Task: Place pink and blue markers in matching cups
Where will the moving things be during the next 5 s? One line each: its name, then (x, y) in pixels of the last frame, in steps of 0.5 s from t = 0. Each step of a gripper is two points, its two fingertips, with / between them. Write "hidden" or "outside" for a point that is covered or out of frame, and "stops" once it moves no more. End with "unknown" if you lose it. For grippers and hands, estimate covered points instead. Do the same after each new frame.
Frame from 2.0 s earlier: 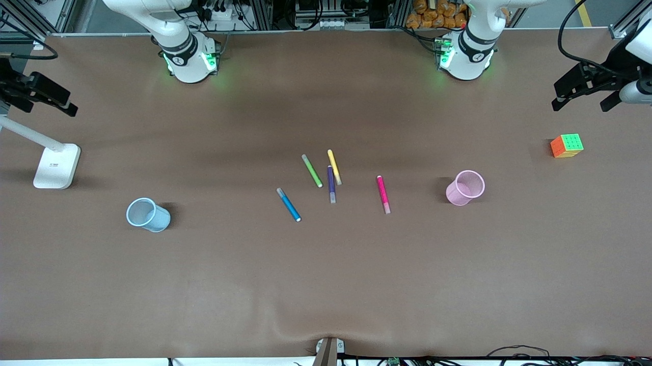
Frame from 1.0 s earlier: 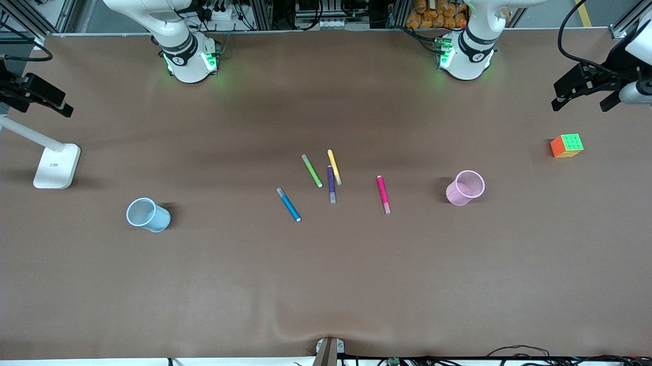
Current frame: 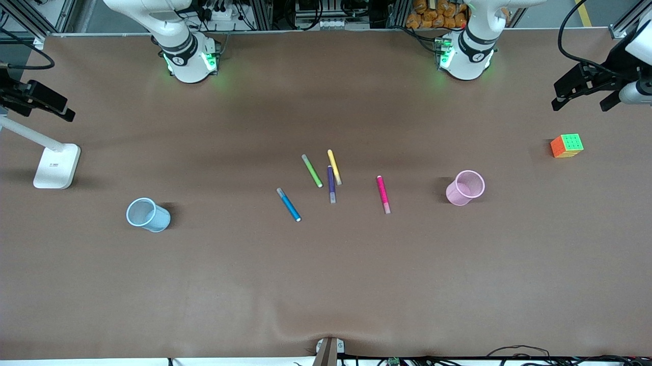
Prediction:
robot's left gripper: (556, 110)/(602, 109) (557, 110)/(602, 109) (556, 109)/(601, 109) (557, 109)/(602, 108) (556, 110)/(601, 109) (549, 114)/(593, 114) (509, 140)/(549, 137) (468, 159)/(505, 154) (418, 179)/(451, 172) (394, 189)/(424, 182) (379, 196)/(407, 189)
robot's right gripper: (32, 110)/(72, 114) (39, 114)/(79, 119) (44, 122)/(82, 127) (50, 129)/(87, 135) (83, 148)/(119, 151) (138, 184)/(170, 185) (193, 202)/(223, 199) (229, 209)/(257, 201) (256, 202)/(273, 195) (266, 203)/(280, 197) (271, 201)/(285, 194)

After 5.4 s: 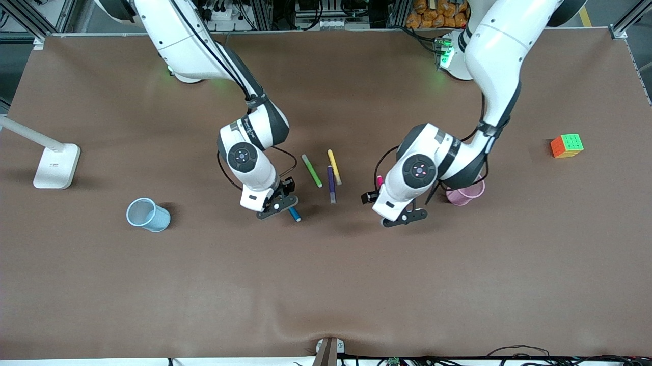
blue marker: (289, 204) (282, 208) (224, 206) (182, 202) (156, 197) (133, 192) (141, 194) (142, 201) (144, 208) stops
pink marker: (383, 194) (383, 194) (383, 194) (382, 195) (381, 195) (380, 197) (388, 201) (398, 199) (414, 190) (434, 182) (456, 178)
robot's left gripper: (370, 201)/(396, 194) (370, 203)/(396, 197) (370, 203)/(395, 197) (372, 203)/(391, 198) (376, 203)/(386, 201) (379, 203)/(384, 202) (389, 209)/(394, 207) (399, 207)/(404, 205) (417, 200)/(422, 197) (435, 191)/(440, 188) (462, 187)/(466, 183)
robot's right gripper: (273, 201)/(287, 194) (275, 200)/(279, 198) (228, 196)/(233, 195) (162, 184)/(167, 183) (129, 178)/(135, 179) (129, 179)/(134, 180) (137, 181)/(142, 182) (136, 188)/(143, 189) (125, 189)/(150, 193) (103, 199)/(133, 202) (63, 198)/(99, 196)

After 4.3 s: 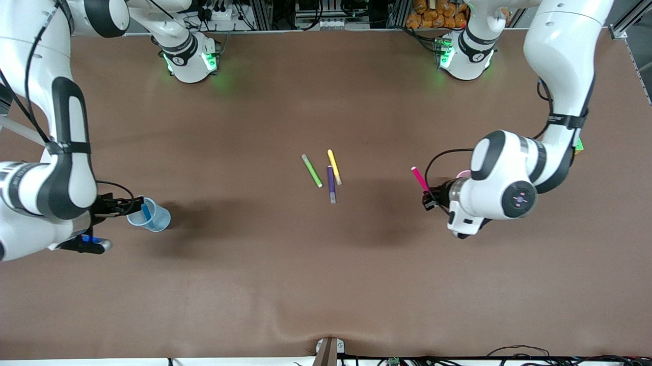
pink marker: (424, 184) (453, 178) (462, 177) (465, 175) (464, 172) (466, 173) (466, 179) (466, 187) stops
robot's left gripper: (428, 194)/(432, 191) (457, 187)/(461, 184) (464, 186)/(468, 183) (465, 183)/(469, 180) (462, 179)/(466, 176) (467, 180)/(471, 177) (469, 183)/(472, 180) (470, 186)/(477, 180) (472, 195)/(490, 181) (499, 192)/(521, 178) (527, 179)/(554, 165)
robot's right gripper: (111, 194)/(140, 197) (77, 203)/(111, 201) (26, 164)/(66, 161) outside/(43, 117) (17, 104)/(60, 102) (13, 105)/(56, 103) (9, 106)/(53, 105) (9, 109)/(53, 108) (11, 110)/(54, 109) stops

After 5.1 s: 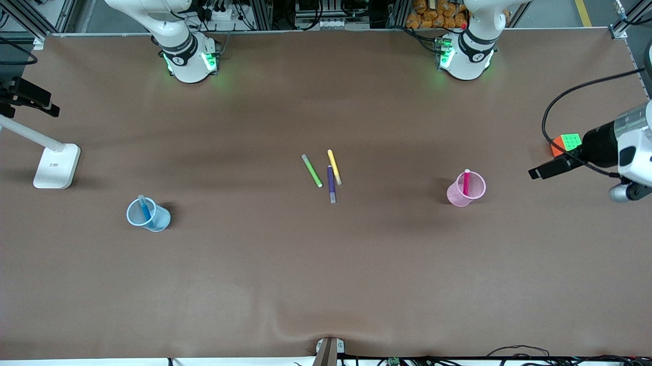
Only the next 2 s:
robot's left gripper: (533, 175)/(562, 161) (539, 155)/(576, 149) (534, 142)/(577, 138) (543, 130)/(587, 126) (549, 125)/(593, 121)

